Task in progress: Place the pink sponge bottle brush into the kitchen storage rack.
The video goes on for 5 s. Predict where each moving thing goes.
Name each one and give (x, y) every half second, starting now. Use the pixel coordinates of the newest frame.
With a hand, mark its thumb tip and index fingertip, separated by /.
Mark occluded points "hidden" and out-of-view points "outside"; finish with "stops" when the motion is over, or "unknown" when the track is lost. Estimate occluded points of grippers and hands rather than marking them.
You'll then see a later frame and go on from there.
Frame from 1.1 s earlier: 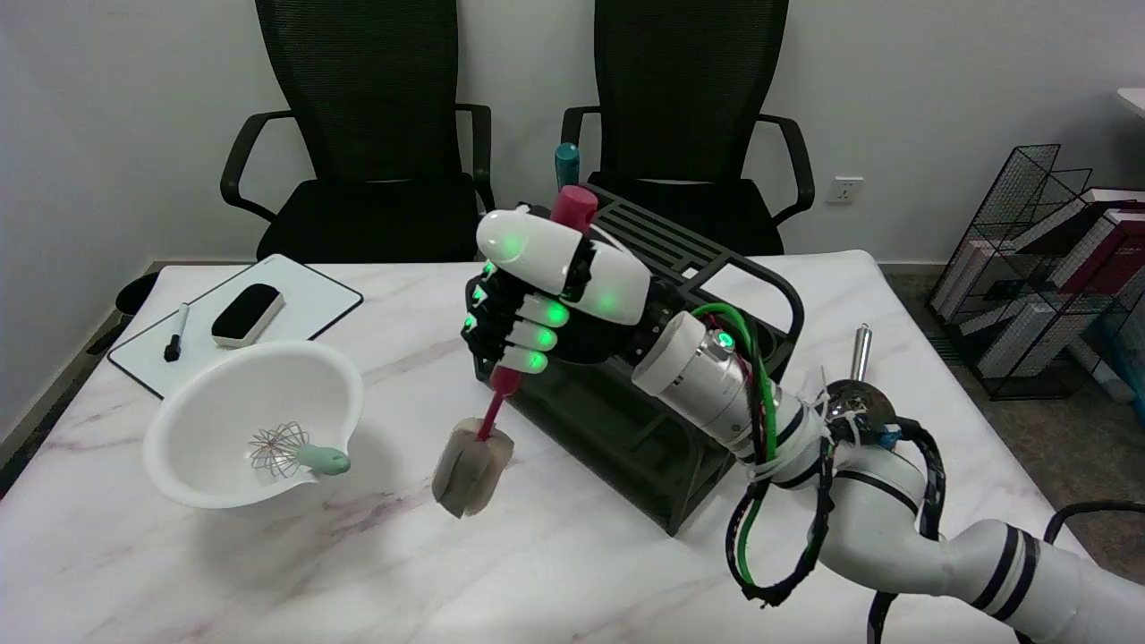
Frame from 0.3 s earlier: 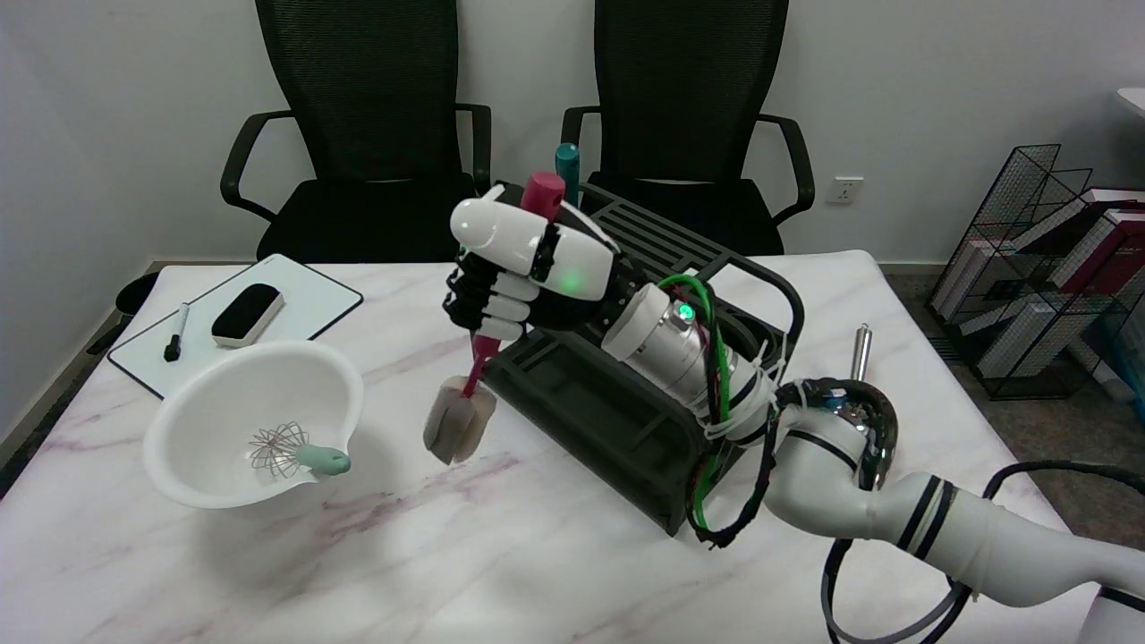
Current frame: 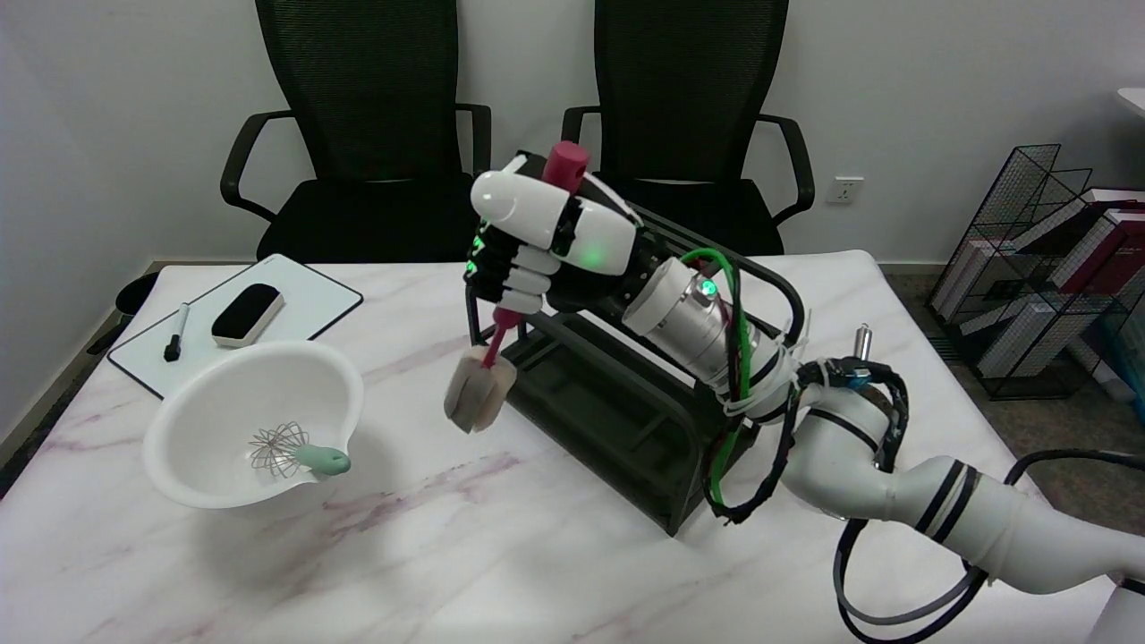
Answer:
pink sponge bottle brush: (519, 290) (567, 237) (637, 184) (755, 107) (786, 109) (808, 141) (824, 188) (811, 212) (793, 229) (777, 249) (766, 261)
white five-fingered robot hand: (480, 195)/(501, 247) (539, 139)/(552, 193) (628, 79)/(632, 140) (786, 0)/(774, 47) (800, 4)/(794, 41) (786, 32)/(796, 88) (800, 84)/(808, 138) (784, 112)/(795, 164) (764, 129)/(778, 179) (749, 153)/(761, 199) (737, 165)/(750, 213)

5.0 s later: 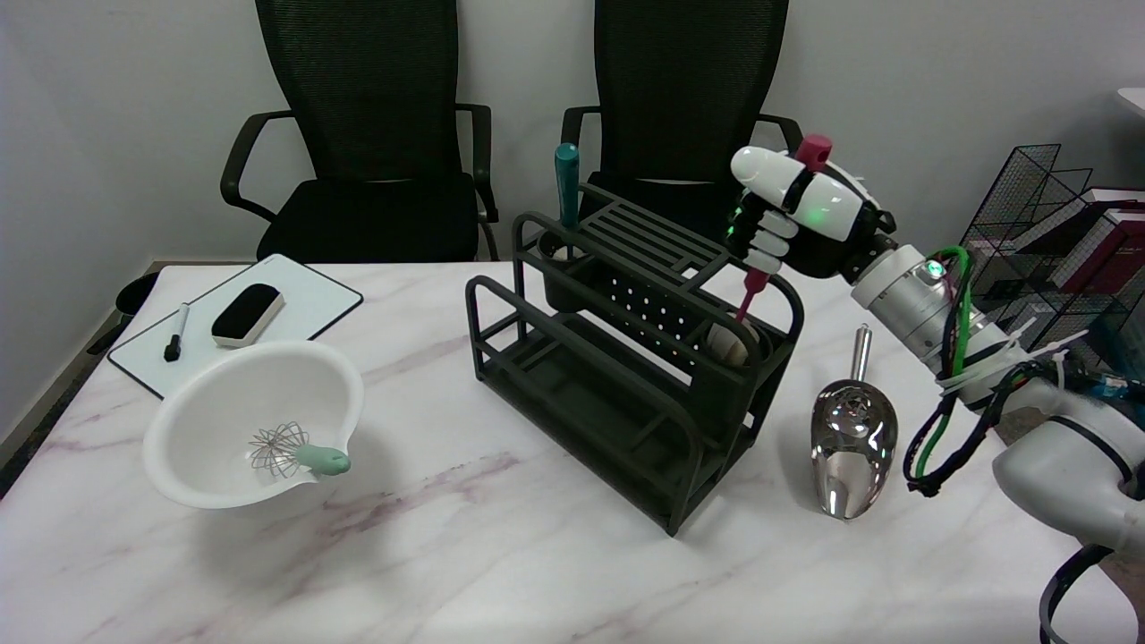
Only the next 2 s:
pink sponge bottle brush: (766, 261) (757, 288) (764, 302) (779, 310) (791, 310)
white five-fingered robot hand: (737, 165)/(750, 213) (733, 170)/(697, 203) (767, 205)/(716, 99) (803, 164)/(764, 60) (846, 120)/(814, 86)

